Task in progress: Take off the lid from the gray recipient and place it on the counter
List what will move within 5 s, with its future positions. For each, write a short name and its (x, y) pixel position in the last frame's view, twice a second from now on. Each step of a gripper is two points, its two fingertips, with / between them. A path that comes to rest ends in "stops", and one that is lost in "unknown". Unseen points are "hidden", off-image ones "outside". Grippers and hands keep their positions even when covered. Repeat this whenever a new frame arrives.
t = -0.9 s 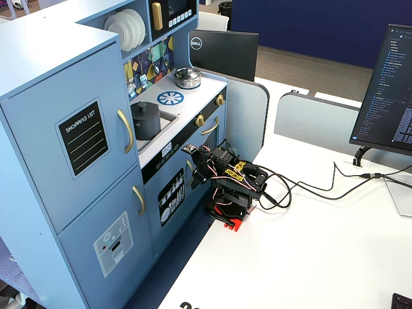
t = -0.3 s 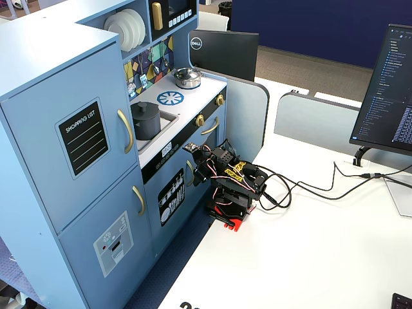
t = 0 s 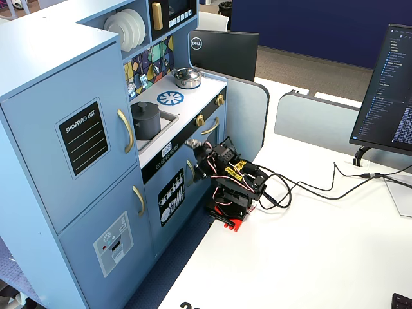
gray pot lid: (144, 110) (144, 110) (144, 110) (144, 110) (144, 110) (143, 108) (142, 98) (168, 84) (178, 93) (179, 103) (180, 104)
black robot gripper: (193, 183)/(193, 180) (165, 120)/(170, 117) (150, 117)/(162, 108) (141, 115)/(148, 106) (135, 113)/(139, 104) (135, 109)/(139, 102) (138, 97)/(141, 93) (164, 83)/(168, 79) (174, 92)/(178, 88) (175, 102)/(181, 98) (173, 103)/(185, 99)

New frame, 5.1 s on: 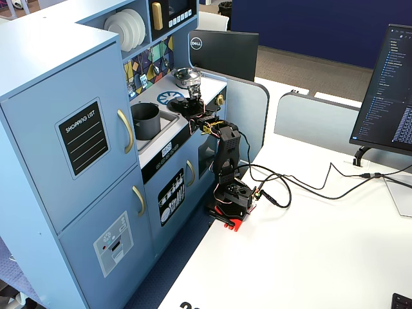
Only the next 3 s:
black robot gripper: (172, 103)/(186, 99) (173, 97)/(187, 94) (177, 128)/(184, 125) (185, 167)/(186, 164) (193, 190)/(193, 187) stops

